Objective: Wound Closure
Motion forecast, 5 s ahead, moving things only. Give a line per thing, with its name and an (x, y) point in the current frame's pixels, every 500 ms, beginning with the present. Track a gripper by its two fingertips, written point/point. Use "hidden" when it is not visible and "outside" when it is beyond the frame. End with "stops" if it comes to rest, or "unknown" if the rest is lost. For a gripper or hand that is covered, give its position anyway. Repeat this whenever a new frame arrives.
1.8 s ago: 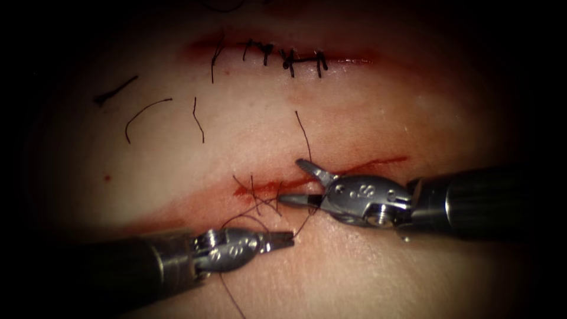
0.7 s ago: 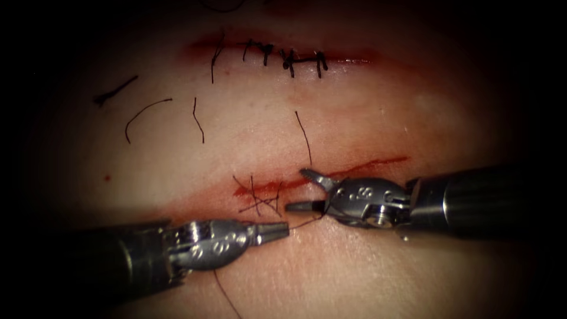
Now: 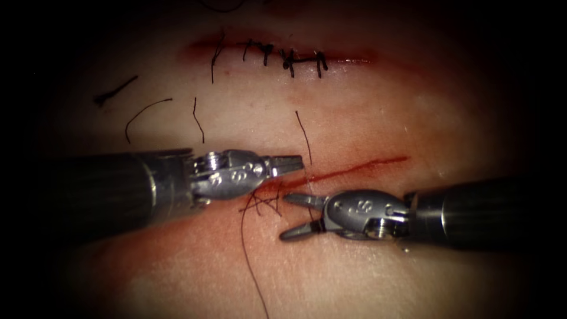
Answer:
left gripper: (302, 159)/(303, 166) (307, 163)/(307, 169) (305, 173)/(305, 178) (303, 182)/(303, 187) (302, 189)/(302, 194) (307, 195)/(307, 201) (308, 192)/(308, 198) (303, 183)/(303, 190) (291, 169)/(291, 176) (285, 163)/(285, 170) (283, 136)/(283, 142)
right gripper: (284, 198)/(280, 237) (281, 183)/(277, 224) (283, 177)/(279, 217) (285, 171)/(281, 210) (299, 148)/(284, 182) (313, 138)/(286, 164) (316, 126)/(289, 148) (313, 130)/(292, 146) (302, 160)/(296, 167) (301, 164)/(298, 169) (304, 177)/(300, 182)

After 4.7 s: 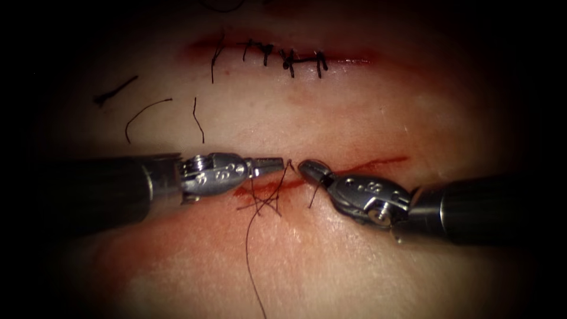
black suture thread: (278, 212) (282, 198) (286, 184) (291, 180) (292, 181) (292, 181) (296, 182) (298, 185) (296, 192) (299, 193) (291, 185)
left gripper: (283, 161)/(283, 167) (282, 119)/(282, 125) (280, 77)/(280, 82) (287, 59)/(287, 64) (283, 63)/(286, 75) (274, 77)/(288, 117) (291, 81)/(296, 99) (297, 84)/(301, 101) (285, 86)/(300, 130) (322, 114)/(329, 143) (303, 93)/(304, 101)
right gripper: (302, 163)/(299, 168) (305, 186)/(301, 191) (307, 209)/(303, 213) (309, 234)/(305, 239) (306, 242)/(302, 247) (300, 241)/(297, 246) (301, 242)/(297, 246) (300, 242)/(297, 246) stops

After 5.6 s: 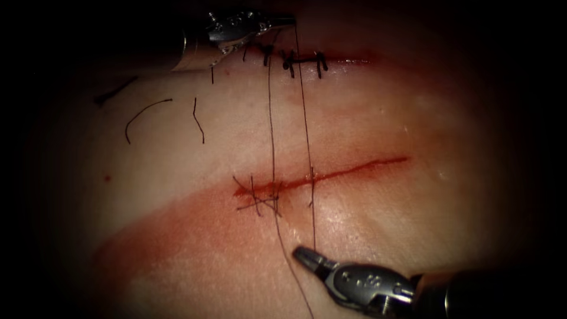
black suture thread: (294, 161) (293, 171) (293, 171) (294, 170) (293, 170) (292, 168) (291, 165) (290, 165) (289, 166) (290, 169) (286, 170)
left gripper: (294, 18)/(294, 23) outside (295, 76)/(304, 99) (328, 115)/(337, 143) (330, 116)/(333, 130) (328, 111)/(327, 116) (328, 96)/(327, 101) (326, 94)/(325, 98) (318, 96)/(318, 102) (322, 97)/(322, 103) (315, 80)/(320, 97)
right gripper: (297, 249)/(293, 254) (297, 253)/(293, 259) (296, 250)/(293, 255) (294, 248)/(291, 254) (294, 250)/(291, 255) (296, 250)/(292, 255) (298, 249)/(295, 254) (298, 249)/(294, 254) (312, 234)/(288, 265) (316, 243)/(290, 278) (330, 223)/(302, 260)

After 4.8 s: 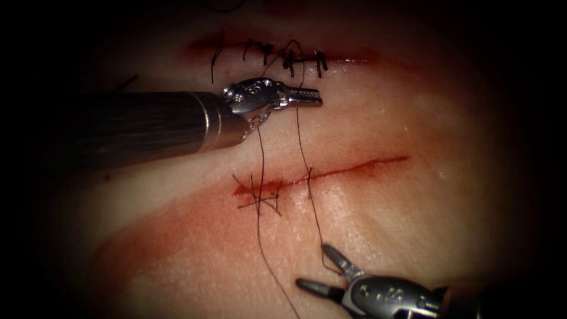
black suture thread: (287, 170) (283, 169) (282, 169) (272, 171) (267, 170) (269, 167) (273, 165) (277, 163) (282, 163) (286, 163) (288, 164)
left gripper: (319, 93)/(322, 104) (308, 61)/(317, 88) (306, 66)/(309, 77) (309, 77)/(311, 84) (311, 75)/(313, 82) (311, 65)/(312, 72) (309, 55)/(310, 61) (307, 45)/(308, 50) (312, 44)/(312, 49) stops
right gripper: (323, 246)/(297, 283) (339, 188)/(311, 225) (332, 191)/(304, 229) (309, 173)/(299, 190) (312, 196)/(307, 207) (324, 228)/(306, 257) (318, 240)/(308, 257) (313, 253)/(310, 257) (314, 253)/(311, 257) (315, 253)/(313, 257) (326, 246)/(319, 257)

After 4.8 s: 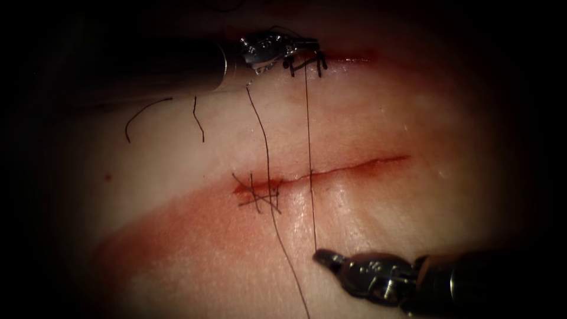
black suture thread: (289, 163) (286, 165) (283, 167) (270, 170) (254, 175) (243, 186) (242, 190) (244, 195) stops
left gripper: (318, 42)/(319, 47) (312, 51)/(313, 56) (306, 60)/(307, 65) (303, 73)/(305, 79) (298, 88)/(301, 96) (291, 120)/(294, 128) (290, 153)/(293, 161) (287, 162)/(288, 169) (297, 172)/(298, 179) (309, 183)/(310, 190) (307, 185)/(307, 193)
right gripper: (316, 253)/(314, 257) (340, 237)/(328, 258) (364, 221)/(342, 259) (310, 170)/(296, 206) (257, 134)/(250, 162) (261, 132)/(260, 138) (273, 118)/(272, 124) (276, 139)/(276, 146) (291, 167)/(304, 182) (295, 175)/(328, 202) (289, 193)/(326, 216)

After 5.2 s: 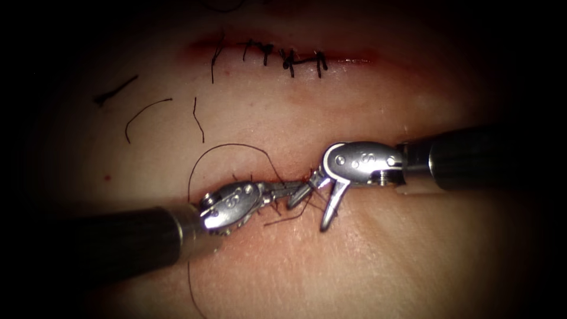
black suture thread: (243, 200) (243, 204) (232, 207) (239, 214) (246, 222) (253, 229) (262, 234) (255, 238) (259, 229) (250, 220) (244, 213)
left gripper: (303, 184)/(304, 191) (301, 186)/(302, 193) (282, 195)/(283, 202) (286, 228)/(286, 235) (289, 261)/(290, 268) (293, 293)/(294, 300) outside outside (294, 309)/(294, 316) (279, 281)/(280, 290) (268, 259)/(269, 269)
right gripper: (289, 206)/(322, 230) (281, 233)/(286, 237) (291, 206)/(297, 211) (292, 180)/(297, 185) (293, 154)/(297, 159) (294, 128)/(298, 134) (298, 124)/(301, 130) (296, 111)/(306, 137) (357, 81)/(364, 109) (392, 79)/(397, 110) (419, 78)/(423, 111)

